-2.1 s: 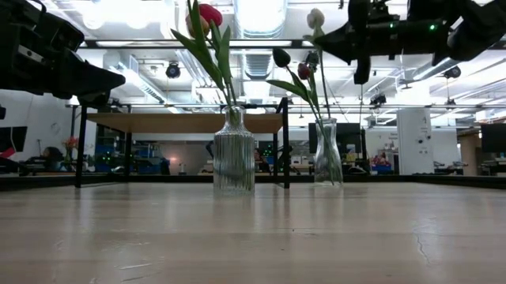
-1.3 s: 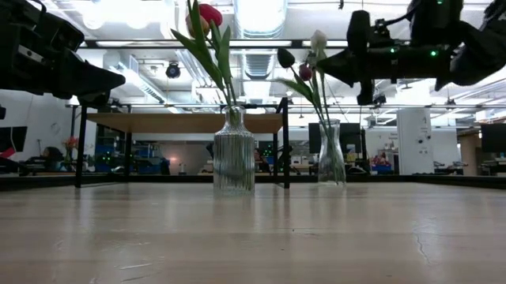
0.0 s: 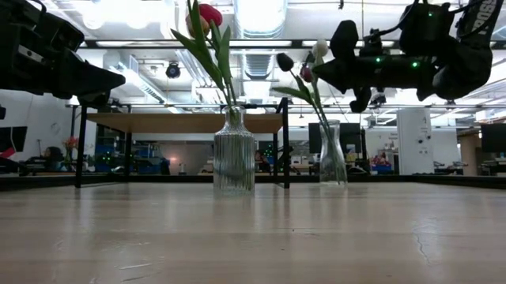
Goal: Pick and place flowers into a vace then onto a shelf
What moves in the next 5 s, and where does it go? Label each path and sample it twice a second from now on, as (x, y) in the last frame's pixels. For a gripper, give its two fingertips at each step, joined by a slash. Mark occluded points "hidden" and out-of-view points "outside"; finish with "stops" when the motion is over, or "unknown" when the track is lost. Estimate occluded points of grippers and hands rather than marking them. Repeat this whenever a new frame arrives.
white tulip: (323, 90) (323, 90) (323, 90) (324, 90) (326, 90) (328, 87) (334, 111) (337, 128) (338, 140) stops
robot's right gripper: (313, 73)/(313, 74) (312, 81)/(313, 81) (315, 74)/(315, 74) (317, 73)/(317, 73) (319, 74)/(320, 74) (322, 71)/(323, 71) (328, 72)/(333, 78) (328, 66)/(336, 75) (324, 58)/(327, 67) (352, 58)/(348, 64) (369, 73)/(366, 76)

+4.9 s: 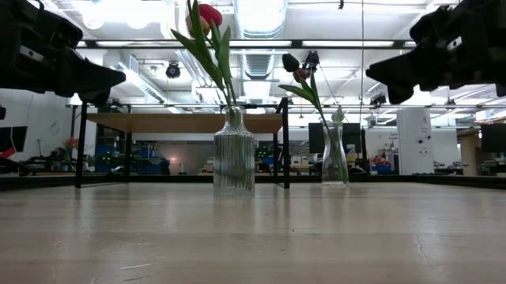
ribbed glass vase with tulips: (234, 152) (234, 152) (234, 152) (234, 152) (234, 152) (249, 152) (256, 152) (256, 152) (261, 152) (269, 152) (268, 135)
robot's left gripper: (125, 80)/(125, 80) (128, 76)/(126, 74) (152, 61)/(142, 48) (181, 116)/(173, 110) (209, 122)/(205, 117) (240, 134)/(239, 131) (246, 138)/(247, 135) (247, 138)/(248, 132) (261, 135)/(264, 129) (283, 154)/(289, 152) (287, 150)/(292, 147)
robot's right gripper: (368, 69)/(365, 71) (373, 80)/(368, 84) (372, 78)/(367, 81) (371, 70)/(366, 74) stops

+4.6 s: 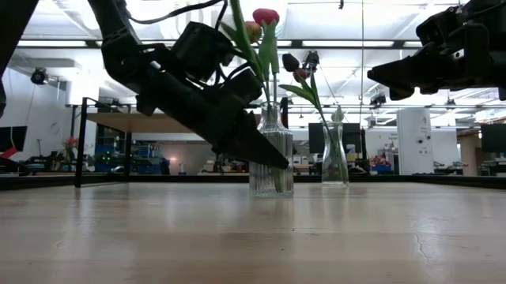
ribbed glass vase with tulips: (271, 152) (268, 130) (255, 96) (207, 55) (166, 77) (150, 94) stops
robot's left gripper: (285, 153)/(291, 150) (287, 149)/(293, 146) (270, 91)/(274, 78) (199, 60)/(209, 54) (161, 84)/(177, 84) (144, 96)/(161, 97) (140, 101)/(159, 102) (138, 99)/(160, 102) (136, 86)/(157, 82) (120, 78)/(139, 74) (125, 62)/(133, 43)

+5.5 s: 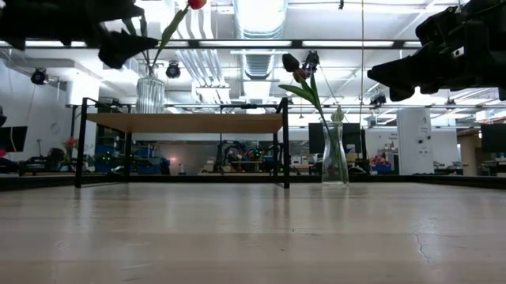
white tulip: (338, 142) (338, 142) (338, 142) (338, 142) (338, 142) (338, 142) (338, 142) (325, 104) (313, 66) (277, 56) (258, 69)
smooth glass vase with tulips: (334, 155) (334, 155) (334, 155) (334, 155) (334, 155) (334, 155) (334, 155) (320, 118) (305, 80) (270, 71) (252, 81)
robot's left gripper: (159, 47)/(150, 23) (157, 71)/(142, 50) (147, 69)/(139, 62) (136, 48)/(136, 48) (134, 54)/(134, 54) (134, 56)/(134, 55) (134, 58)/(134, 58) (133, 64)/(133, 64) stops
robot's right gripper: (370, 71)/(367, 73) (370, 71)/(367, 73) (360, 85)/(360, 89) (343, 102)/(352, 107) (335, 124)/(349, 128) (321, 139)/(336, 140) (319, 144)/(330, 144) (322, 136)/(331, 137) (300, 67)/(306, 72) (268, 42)/(272, 49) (239, 67)/(244, 72)

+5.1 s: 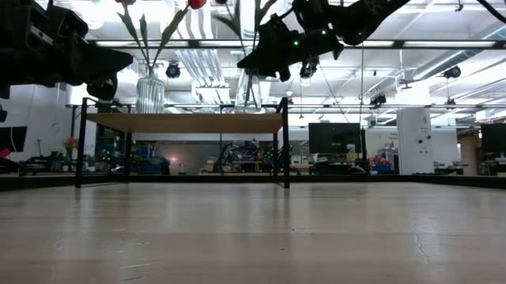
white tulip: (255, 73) (257, 77) (259, 81) stops
robot's left gripper: (133, 65)/(133, 65) (133, 65)/(133, 65) (133, 67)/(133, 67) (133, 68)/(133, 68) (133, 68)/(133, 68) (134, 69)/(134, 69) (133, 71)/(133, 71) (135, 76)/(135, 76) (130, 61)/(130, 61) (118, 47)/(118, 47) (119, 55)/(119, 55)
robot's right gripper: (238, 66)/(243, 71) (239, 68)/(243, 73) (240, 73)/(245, 78) (242, 66)/(249, 74) (285, 64)/(288, 73) (344, 69)/(336, 81) (378, 71)/(366, 83) (381, 75)/(374, 81) (392, 75)/(392, 75) (404, 71)/(404, 71) (404, 66)/(404, 66)

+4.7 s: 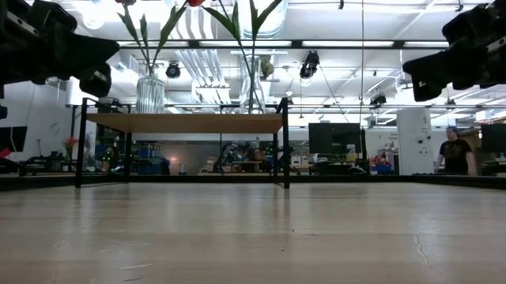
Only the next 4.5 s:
robot's left gripper: (118, 48)/(118, 48) (121, 60)/(121, 60) (123, 74)/(123, 74) (124, 82)/(124, 82) stops

